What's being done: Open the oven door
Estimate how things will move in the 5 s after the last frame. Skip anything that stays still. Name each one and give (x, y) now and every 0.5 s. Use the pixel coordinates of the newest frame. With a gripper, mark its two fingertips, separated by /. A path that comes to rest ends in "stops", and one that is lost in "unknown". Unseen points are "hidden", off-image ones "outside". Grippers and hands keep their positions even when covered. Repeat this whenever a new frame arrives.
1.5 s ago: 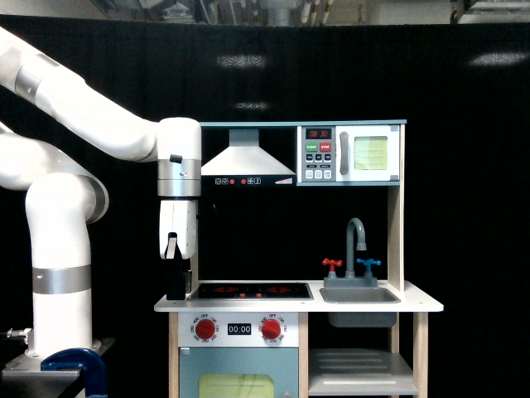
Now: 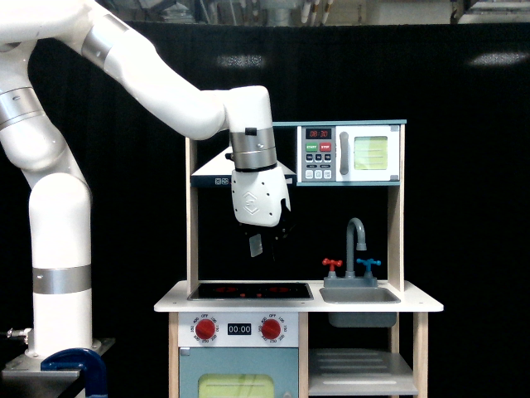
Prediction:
gripper: (235, 250)/(270, 263) (278, 235)/(321, 242) (300, 219)/(344, 224) (311, 206)/(354, 210) (322, 184)/(363, 188) (329, 166)/(368, 169) (332, 158)/(370, 161) (330, 156)/(368, 159) (343, 160)/(350, 161) (348, 162)/(348, 162) (365, 162)/(365, 162)

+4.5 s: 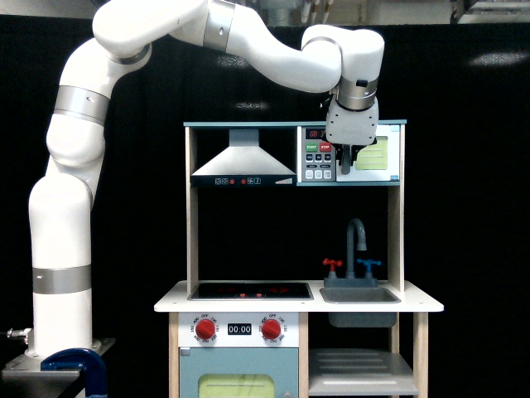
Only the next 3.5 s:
white toy microwave door: (368, 153) (373, 153) (382, 153) (391, 153) stops
gripper: (348, 162)/(348, 162) (365, 162)/(365, 162) (386, 160)/(386, 160) (398, 161)/(398, 161) (384, 156)/(419, 159) (373, 160)/(416, 164) (338, 180)/(384, 184) (323, 192)/(370, 196)

